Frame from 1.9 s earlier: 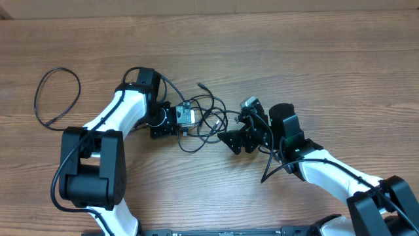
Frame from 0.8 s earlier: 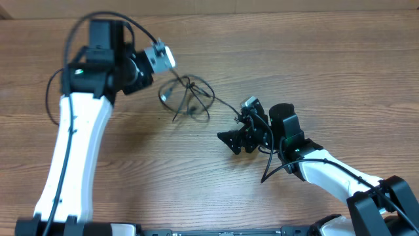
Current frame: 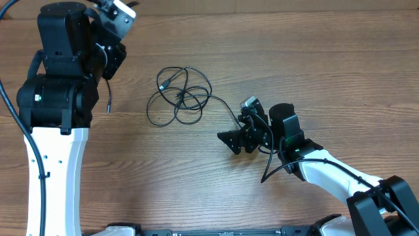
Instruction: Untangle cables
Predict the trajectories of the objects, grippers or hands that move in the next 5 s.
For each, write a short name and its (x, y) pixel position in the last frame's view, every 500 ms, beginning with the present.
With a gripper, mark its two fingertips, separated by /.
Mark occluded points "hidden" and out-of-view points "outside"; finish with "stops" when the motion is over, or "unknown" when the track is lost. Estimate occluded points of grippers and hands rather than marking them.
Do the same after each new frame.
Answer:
black cable with silver plugs: (105, 75) (105, 88) (82, 100) (76, 93) (74, 103) (71, 122) (71, 134) (79, 130) (83, 126) (79, 130) (75, 134)
robot's left gripper: (101, 35)/(102, 35) (106, 72)/(106, 72) (86, 86)/(86, 86) (77, 57)/(78, 56) (62, 68)/(62, 68) (47, 129)/(47, 129) (49, 144)/(30, 124) (51, 146)/(27, 122) (40, 137)/(26, 106) (53, 90)/(84, 76) (75, 74)/(101, 89)

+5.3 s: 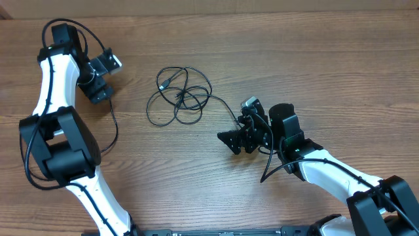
black cable with silver plugs: (72, 136) (72, 139) (85, 132) (96, 115) (97, 126) (93, 135) (90, 145) (83, 147) stops
robot's left gripper: (90, 74)/(107, 96) (101, 89)/(106, 101) (101, 95)/(101, 95) (79, 77)/(79, 78) (78, 106)/(78, 106) (53, 118)/(53, 118) (63, 142)/(64, 142) (55, 147)/(55, 147) (24, 159)/(49, 152) (31, 152)/(61, 140) (26, 157)/(55, 141)

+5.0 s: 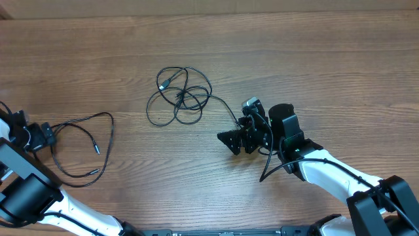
black cable with silver plugs: (81, 148) (79, 148) (73, 149) (59, 154) (45, 163) (31, 172) stops
robot's left gripper: (26, 157)/(55, 141) (25, 166)/(55, 149) (24, 173)/(50, 151) (9, 203)/(26, 173) outside/(6, 198) outside/(2, 190) outside/(13, 135) (116, 81)/(146, 87) (195, 76)/(219, 96) (176, 96)/(206, 99) (177, 103)/(204, 98)

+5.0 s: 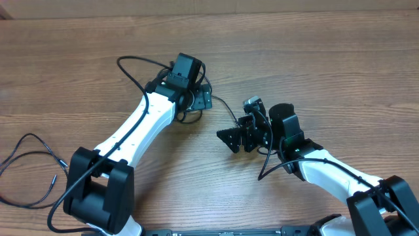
black cable with large USB plug: (184, 89) (184, 89) (184, 89) (184, 89) (184, 89) (184, 85) (177, 62) (171, 33) (172, 33) (172, 40) (175, 47)
thin black cable with small plugs: (185, 107) (185, 107) (185, 107) (185, 107) (185, 107) (186, 106) (186, 88) (182, 66) (178, 72) (179, 76) (182, 79)
robot's left gripper: (177, 103)/(204, 98) (177, 113)/(199, 104) (176, 111)/(194, 102) (176, 113)/(194, 103) (183, 110)/(188, 107) (182, 105)/(183, 105) (178, 43)/(178, 43) (172, 12)/(172, 12) (171, 15)/(171, 15) (167, 18)/(167, 18) (175, 29)/(175, 29)
robot's right gripper: (219, 133)/(238, 120) (219, 133)/(237, 121) (219, 134)/(238, 122) (219, 135)/(238, 123) (219, 135)/(238, 123) (219, 135)/(238, 124) (219, 135)/(238, 124) (220, 136)/(238, 124) (220, 136)/(238, 124) (214, 126)/(231, 112) (212, 118)/(228, 103)

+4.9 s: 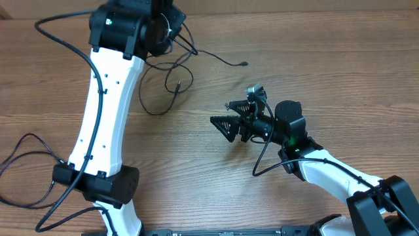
black cable with large USB plug: (172, 46) (191, 52) (208, 61) (222, 69) (230, 77) (230, 79) (230, 80) (234, 84) (238, 88) (239, 88) (225, 88)
thin black cable with small plugs: (180, 79) (191, 80) (205, 85) (216, 89) (223, 93) (222, 95) (222, 95) (225, 95) (226, 95) (226, 96) (218, 96)
robot's left gripper: (172, 28)/(172, 27) (193, 34)/(193, 34) (209, 40)/(209, 39) (223, 49)/(224, 49) (238, 60)/(238, 59) (240, 61)/(240, 60) (236, 58)/(236, 58) (240, 61)/(240, 61) (253, 64)/(253, 64) (255, 61)/(255, 61) (247, 57)/(248, 57)
robot's right gripper: (212, 118)/(229, 104) (212, 117)/(228, 102) (211, 110)/(227, 92) (213, 105)/(230, 88) (219, 97)/(230, 88) (222, 94)/(227, 90) (219, 102)/(235, 94) (224, 89)/(241, 84) (227, 86)/(243, 85) (227, 87)/(238, 88) (228, 84)/(240, 85)

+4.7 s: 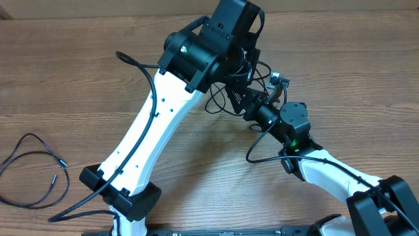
black cable with large USB plug: (239, 88) (216, 88) (204, 88) (205, 90) (204, 92) (199, 92) (196, 86) (202, 58) (208, 31) (226, 32) (201, 44)
thin black cable with small plugs: (227, 96) (212, 97) (206, 99) (205, 101) (204, 103) (203, 103) (201, 104) (196, 104) (192, 104) stops
robot's left gripper: (254, 60)/(254, 60) (229, 57)/(229, 57) (206, 66)/(206, 66) (206, 62)/(206, 62) (220, 72)/(220, 72) (199, 83)/(199, 83) (203, 62)/(203, 62) (187, 19)/(187, 19) outside outside outside
robot's right gripper: (227, 86)/(238, 87) (230, 81)/(242, 82) (243, 73)/(254, 76) (235, 80)/(251, 78) (236, 78)/(256, 73) (279, 65)/(302, 70) (267, 77)/(283, 75) (237, 105)/(251, 97) (217, 122)/(236, 108) (221, 120)/(243, 107) (229, 113)/(251, 106)

